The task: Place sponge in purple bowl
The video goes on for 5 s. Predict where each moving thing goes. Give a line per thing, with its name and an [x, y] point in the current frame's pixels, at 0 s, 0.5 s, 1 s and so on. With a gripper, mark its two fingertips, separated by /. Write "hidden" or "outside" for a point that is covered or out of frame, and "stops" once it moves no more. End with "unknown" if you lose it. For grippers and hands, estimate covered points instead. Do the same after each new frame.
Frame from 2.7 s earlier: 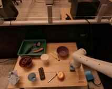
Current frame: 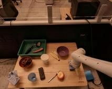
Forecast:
blue sponge: [72, 66] [72, 66] [72, 66] [72, 66] [72, 66] [72, 66] [72, 66] [72, 66] [72, 67] [71, 65] [70, 62]
robot's right gripper: [77, 74]/[69, 65] [77, 73]/[69, 65] [77, 73]/[69, 65] [77, 73]/[69, 65] [77, 73]/[69, 65] [77, 73]/[69, 65] [76, 72]/[70, 66] [73, 69]/[72, 67] [74, 68]/[73, 68] [74, 68]/[73, 67] [75, 64]/[74, 63]

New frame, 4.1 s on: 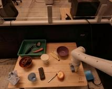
blue sponge: [72, 67] [71, 64] [70, 61] [69, 58] [68, 55] [66, 52] [65, 49] [64, 48] [64, 48] [64, 49] [64, 50]
robot's right gripper: [74, 68]/[73, 68] [74, 67]/[73, 67] [75, 63]/[74, 62] [71, 56]/[71, 55] [69, 52]/[68, 51] [67, 50]/[67, 50] [66, 49]/[65, 49] [65, 49]/[64, 48] [65, 50]/[62, 47] [66, 51]/[61, 47] [66, 51]/[61, 47]

